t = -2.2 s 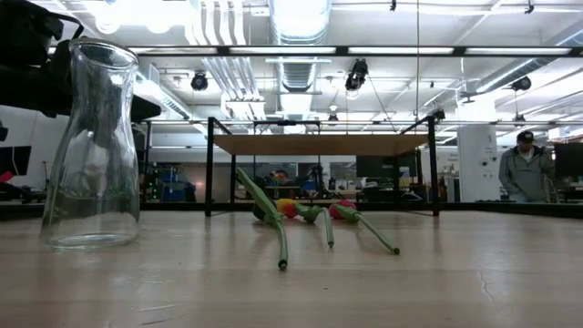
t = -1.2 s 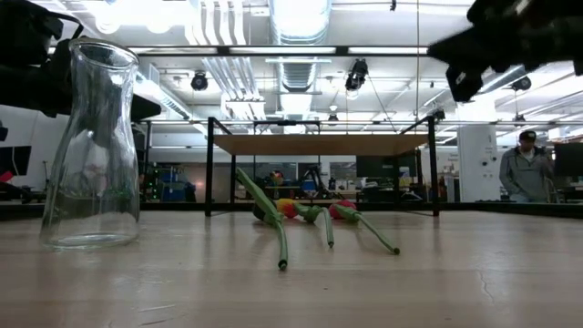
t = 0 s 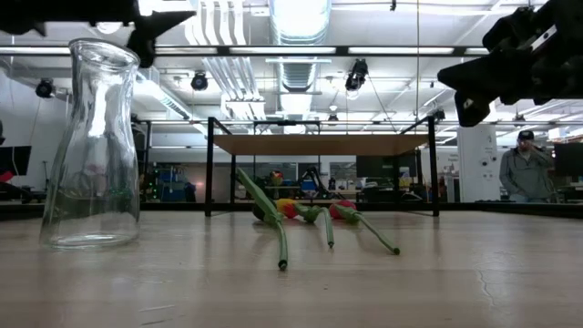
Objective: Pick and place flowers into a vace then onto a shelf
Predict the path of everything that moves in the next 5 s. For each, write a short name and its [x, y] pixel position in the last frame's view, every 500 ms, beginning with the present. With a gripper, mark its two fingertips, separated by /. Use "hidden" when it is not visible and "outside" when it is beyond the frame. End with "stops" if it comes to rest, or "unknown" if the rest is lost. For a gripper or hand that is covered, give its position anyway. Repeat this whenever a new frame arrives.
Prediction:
dark flower with long leaf: [267, 217] [267, 217] [267, 217] [267, 217] [267, 217] [267, 217] [267, 217] [267, 217] [257, 224] [229, 210] [216, 138]
robot's left gripper: [198, 15]/outside [248, 51]/[256, 34] [261, 77]/[278, 64] [250, 136]/[272, 128] [284, 191]/[306, 177] [297, 178]/[319, 162] [258, 199]/[282, 188] [273, 225]/[298, 214] [261, 249]/[285, 242] [265, 244]/[266, 244] [275, 133]/[275, 133]
robot's right gripper: [437, 77]/[437, 77] [435, 76]/[435, 76] [432, 81]/[432, 81] [432, 82]/[432, 82] [431, 82]/[431, 82] [429, 84]/[429, 84] [428, 85]/[428, 85] [426, 88]/[426, 88] stops

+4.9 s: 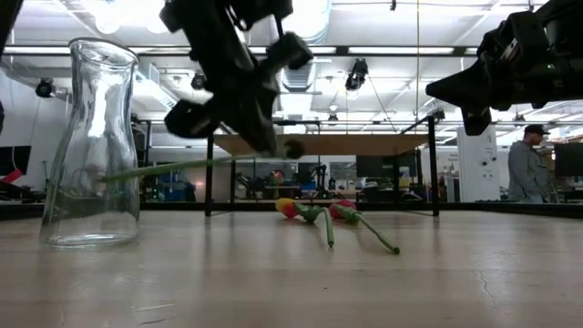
dark flower with long leaf: [208, 161] [250, 47] [211, 11] [162, 11] [126, 20] [120, 46] [118, 79] [117, 95] stops
robot's left gripper: [274, 156]/[274, 156] [290, 24]/[290, 24] outside outside outside outside [154, 3]/outside outside outside outside [294, 4]/outside

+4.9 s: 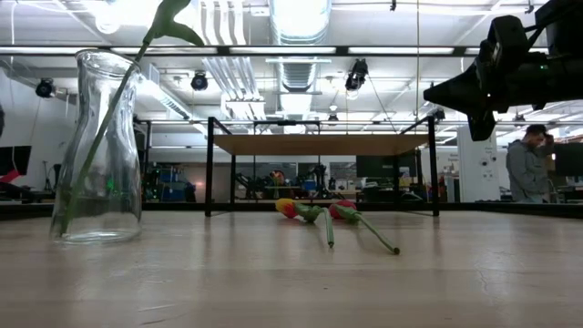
yellow-orange flower: [308, 216] [308, 216] [308, 216] [308, 216] [305, 217] [296, 218] [289, 219] [289, 219] [282, 206] [264, 176] [296, 67]
robot's left gripper: outside [314, 74]/[342, 55] [286, 145]/[319, 136] [289, 217]/[324, 204] [283, 224]/[315, 213] [290, 223]/[290, 223] [292, 218]/[316, 210] [296, 225]/[328, 214] [293, 231]/[297, 230] [305, 177]/[306, 177] [327, 61]/[327, 61]
robot's right gripper: [423, 96]/[423, 96] [423, 97]/[423, 97] [426, 117]/[426, 117] stops

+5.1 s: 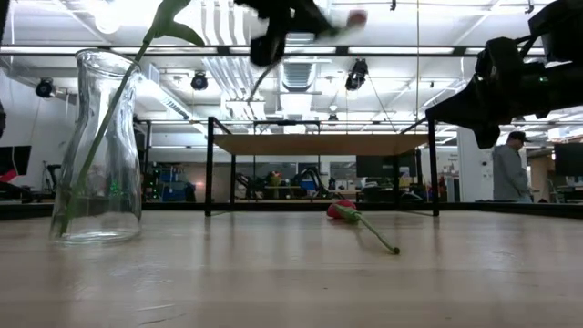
yellow-orange flower: [302, 44] hidden hidden hidden hidden [106, 95] [110, 77] [108, 97] stops
robot's left gripper: [329, 33]/[329, 32] outside outside outside outside outside outside outside outside [148, 28]/outside [115, 40]/outside

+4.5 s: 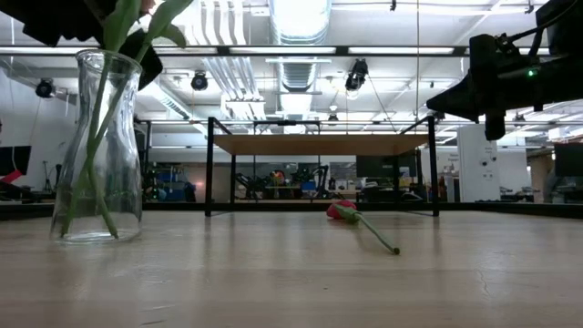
red flower: [358, 221] [358, 221] [358, 221] [358, 221] [358, 221] [358, 221] [358, 221] [358, 221] [353, 219] [326, 204] [305, 193]
robot's left gripper: [148, 28]/outside [115, 40]/outside outside outside outside [328, 62]/[355, 40] [325, 135]/[358, 120] [325, 207]/[363, 191] [337, 228]/[372, 209] [332, 231]/[333, 230] [342, 161]/[342, 160]
robot's right gripper: [427, 106]/[427, 106] [427, 106]/[427, 106] [426, 105]/[426, 105] [426, 105]/[426, 105] [426, 105]/[426, 105] [426, 106]/[426, 106] [427, 117]/[427, 117] stops

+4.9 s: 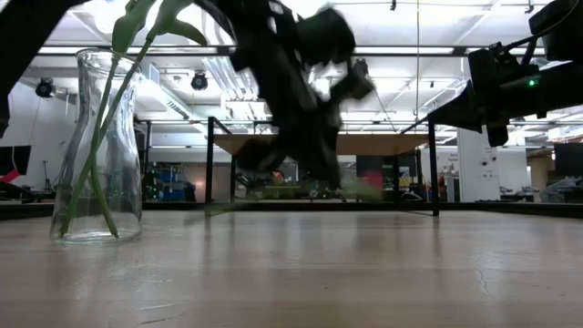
dark flower with long leaf: [119, 97] [119, 97] [119, 97] [117, 96] [113, 94] stops
yellow-orange flower: [108, 98] [108, 98] [108, 98] [106, 98] [104, 96] [102, 95] [110, 95] [116, 95] [114, 95] [98, 95] [94, 98]
red flower: [305, 193] hidden hidden hidden hidden [103, 44] [110, 57] [114, 68] [114, 73] [106, 82] [98, 90]
robot's left gripper: [335, 189]/[335, 189] outside outside outside outside outside outside outside outside outside outside

